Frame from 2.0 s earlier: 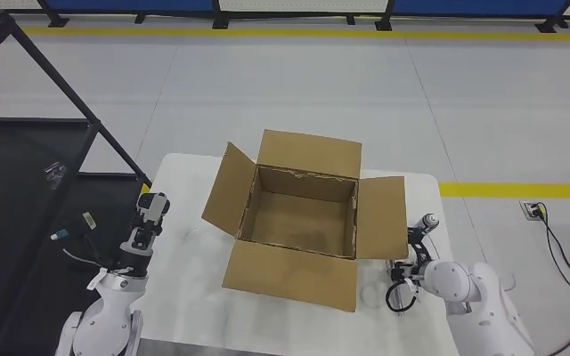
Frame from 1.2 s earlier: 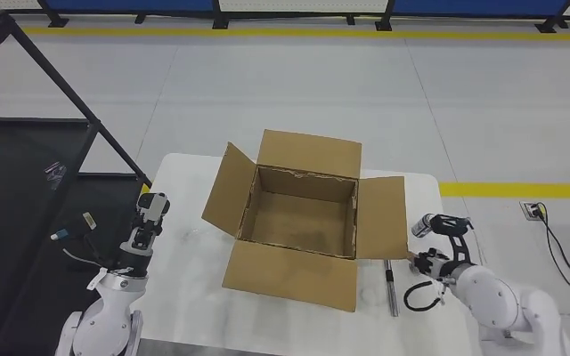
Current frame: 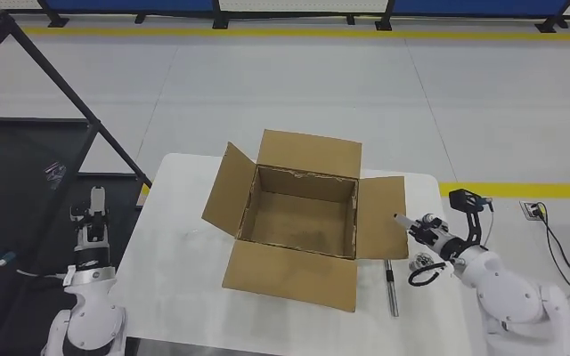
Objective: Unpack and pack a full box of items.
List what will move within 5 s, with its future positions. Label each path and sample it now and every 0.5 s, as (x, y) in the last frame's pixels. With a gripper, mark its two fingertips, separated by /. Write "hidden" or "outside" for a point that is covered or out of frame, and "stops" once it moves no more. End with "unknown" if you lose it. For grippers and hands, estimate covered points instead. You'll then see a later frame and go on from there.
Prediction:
metal rod with black band: (389, 277) (389, 277) (389, 277) (389, 277) (389, 277) (389, 277) (389, 277) (389, 277) (392, 276) (407, 270) (432, 219)
robot's left gripper: (84, 205)/(98, 189) (89, 205)/(102, 189) (85, 209)/(97, 193) (95, 204)/(107, 189) (106, 198)/(120, 184) (103, 201)/(116, 186) stops
robot's right gripper: (394, 215)/(432, 226) (371, 212)/(410, 219) (360, 206)/(399, 213) (385, 257)/(437, 248) (375, 290)/(425, 278) (378, 275)/(406, 272) (381, 274)/(400, 272) (380, 273)/(396, 272) (385, 275)/(392, 275) (399, 270)/(401, 270) (442, 221)/(444, 221)

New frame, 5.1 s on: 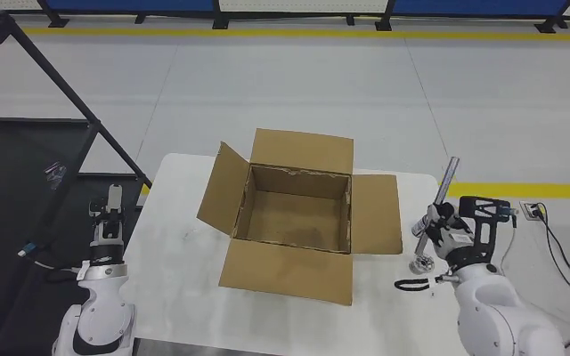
metal rod with black band: (437, 206) (313, 166) hidden hidden hidden hidden (295, 222) stops
round metal part: (422, 263) hidden (422, 263) (422, 263) (422, 263) (422, 263) (422, 263) (422, 263) (422, 263) (422, 250) (422, 227)
robot's right gripper: (432, 206)/(434, 206) (310, 167)/(312, 166) (282, 201)/(283, 200) (289, 215)/(291, 214) (288, 222)/(295, 217) (276, 218)/(291, 207) (274, 220)/(298, 202) (373, 233)/(432, 224) (410, 264)/(459, 274) (403, 258)/(440, 265) (425, 242)/(443, 245)

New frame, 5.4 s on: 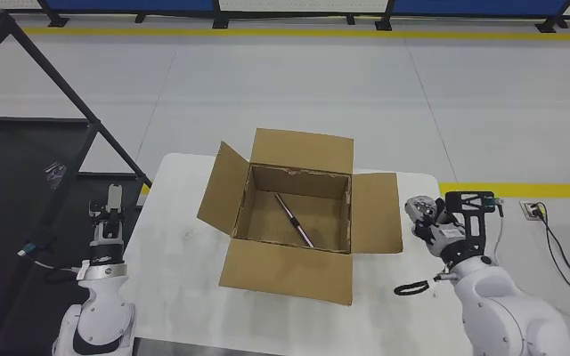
round metal part: (421, 209) (380, 210) (339, 211) (306, 212) stops
small spray can: (425, 225) (425, 225) (425, 225) (425, 225) (425, 225) (425, 225) (425, 225) (425, 225) (429, 211) (417, 182) (357, 202)
robot's right gripper: (409, 204)/(429, 204) (304, 197)/(321, 190) (292, 211)/(308, 207) (290, 211)/(315, 206) (287, 201)/(334, 193) (417, 225)/(477, 243) (421, 221)/(464, 242) (409, 210)/(452, 229) (428, 204)/(439, 209) (409, 173)/(424, 175) (316, 195)/(329, 191)

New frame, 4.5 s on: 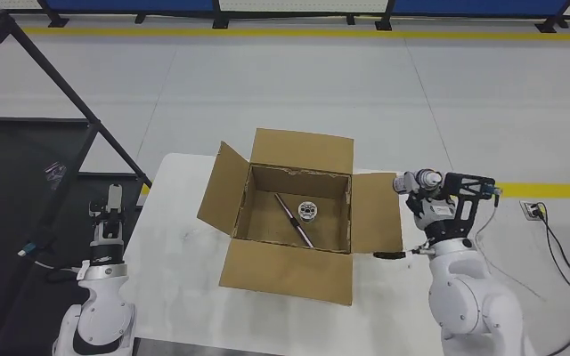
small spray can: (417, 182) (357, 202) (320, 217) (319, 223) (318, 224) (318, 224) (318, 224) (318, 224) (318, 224) (318, 224) hidden
robot's left gripper: (103, 201)/(116, 186) (103, 201)/(116, 186) (103, 201)/(116, 186) (103, 201)/(116, 186) (103, 201)/(116, 186) (159, 203)/(183, 202) (196, 205)/(223, 213) (230, 204)/(259, 214) (250, 208)/(282, 215) (247, 207)/(279, 208) (241, 206)/(272, 205)
robot's right gripper: (409, 173)/(424, 175) (316, 195)/(329, 191) (309, 211)/(321, 207) (307, 218)/(328, 210) (302, 217)/(331, 208) (307, 210)/(356, 200) (325, 204)/(375, 198) (399, 201)/(425, 209) (378, 214)/(382, 212) (339, 218)/(342, 207) (309, 225)/(325, 216)

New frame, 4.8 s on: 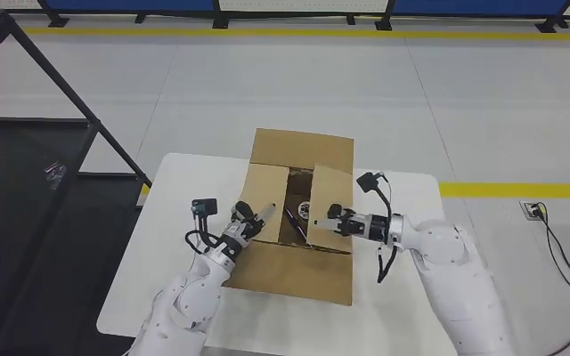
robot's left gripper: (243, 206)/(274, 205) (224, 199)/(253, 201) (185, 235)/(207, 237) (218, 272)/(231, 287) (232, 276)/(233, 289) (229, 253)/(222, 256) (234, 236)/(228, 229) (233, 221)/(237, 210) (239, 214)/(253, 206) (245, 211)/(262, 202) (247, 209)/(266, 201)
robot's right gripper: (316, 223)/(330, 213) (308, 223)/(324, 216) (320, 210)/(335, 203) (348, 166)/(363, 179) (355, 150)/(367, 168) (343, 145)/(354, 164) (352, 140)/(353, 158) (354, 138)/(355, 152) (354, 148)/(352, 159) (340, 167)/(340, 185) (333, 171)/(333, 194)

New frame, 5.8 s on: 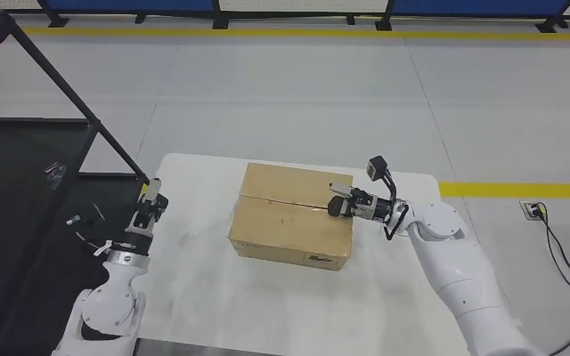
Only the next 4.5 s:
robot's left gripper: (157, 197)/(157, 180) (154, 203)/(167, 187) (173, 208)/(214, 214) (176, 208)/(218, 217) (194, 205)/(234, 224) (195, 195)/(237, 207) (177, 193)/(221, 195) (166, 188)/(212, 186) (158, 187)/(206, 184) (145, 191)/(192, 183)

